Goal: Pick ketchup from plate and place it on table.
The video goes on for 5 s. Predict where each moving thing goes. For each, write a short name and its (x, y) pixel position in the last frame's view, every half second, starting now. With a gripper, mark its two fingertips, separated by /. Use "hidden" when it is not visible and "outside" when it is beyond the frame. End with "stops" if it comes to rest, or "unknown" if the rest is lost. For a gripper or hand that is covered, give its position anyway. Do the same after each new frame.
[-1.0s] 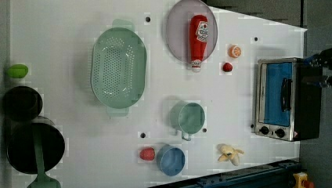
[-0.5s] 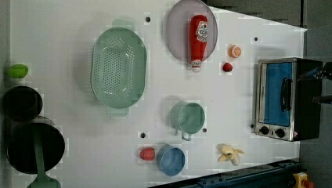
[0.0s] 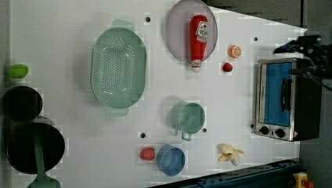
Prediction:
red ketchup bottle: (199, 42) (199, 42) (199, 42) (199, 42) (199, 42) (202, 41) (211, 39) (229, 32) (267, 34) (271, 64) (238, 96)
black two-finger gripper: (273, 52)/(288, 72) (231, 59)/(248, 70) (216, 46)/(234, 53) (201, 41)/(218, 46) (190, 43)/(208, 46) (189, 44)/(207, 46) (198, 42)/(215, 44) (216, 36)/(233, 38) (251, 33)/(268, 36) (255, 63)/(273, 66) (225, 96)/(243, 99)

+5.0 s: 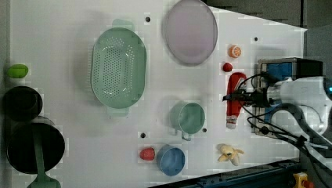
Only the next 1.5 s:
red ketchup bottle: (236, 99) (220, 106) stops
black two-finger gripper: (223, 99)/(240, 101) (233, 97)/(246, 107) (272, 81)/(281, 98) (300, 69)/(307, 92)

